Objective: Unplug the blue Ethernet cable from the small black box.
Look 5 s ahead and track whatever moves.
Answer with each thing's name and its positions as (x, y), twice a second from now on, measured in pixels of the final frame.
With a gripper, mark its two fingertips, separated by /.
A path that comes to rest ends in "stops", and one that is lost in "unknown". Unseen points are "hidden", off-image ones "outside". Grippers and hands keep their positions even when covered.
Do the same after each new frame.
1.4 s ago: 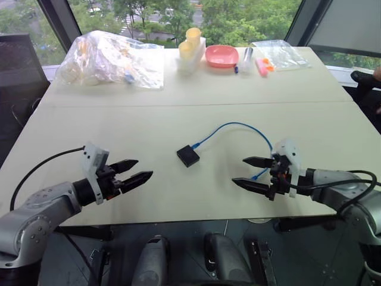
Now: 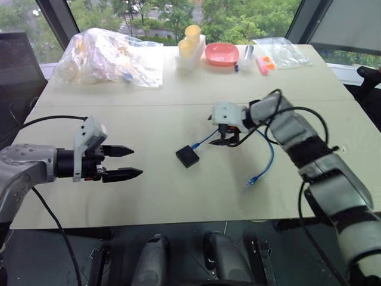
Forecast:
small black box: (188, 156) (185, 152) (180, 148) (176, 105) (173, 89) (171, 97) (168, 95) (169, 102) (170, 102) (171, 102) (162, 99)
blue Ethernet cable: (242, 141) (240, 140) (237, 139) (235, 123) (233, 119) (231, 122) (228, 117) (230, 117) (231, 115) (231, 115) (238, 114)
left gripper: (135, 152)/(143, 172) (133, 152)/(143, 171) (131, 152)/(143, 170) (148, 113)/(158, 124) (171, 91)/(177, 97) (174, 93)/(179, 93) (171, 91)/(174, 89) (171, 96)/(173, 94) (172, 96)/(174, 93) (173, 96)/(175, 94) (163, 94)/(165, 92)
right gripper: (208, 119)/(208, 143) (197, 132)/(199, 147) (190, 140)/(192, 144) (188, 98)/(188, 102) (186, 82)/(184, 87) (184, 89)/(182, 95) (202, 100)/(185, 115) (190, 97)/(185, 96) (185, 95)/(183, 90) (185, 96)/(182, 92) (198, 93)/(196, 89)

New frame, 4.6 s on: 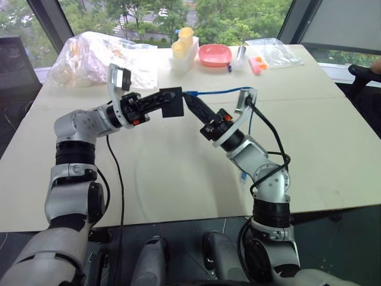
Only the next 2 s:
small black box: (171, 102) (160, 98) (176, 102) (183, 119) (189, 129)
blue Ethernet cable: (231, 115) (239, 113) (267, 124) (266, 133) (266, 138)
left gripper: (173, 97)/(175, 94) (161, 94)/(163, 91) (177, 100)/(180, 98) (187, 109)/(194, 113) (189, 114)/(202, 124)
right gripper: (185, 97)/(182, 92) (202, 92)/(199, 88) (224, 103)/(223, 99) (226, 123)/(215, 120) (227, 134)/(209, 132)

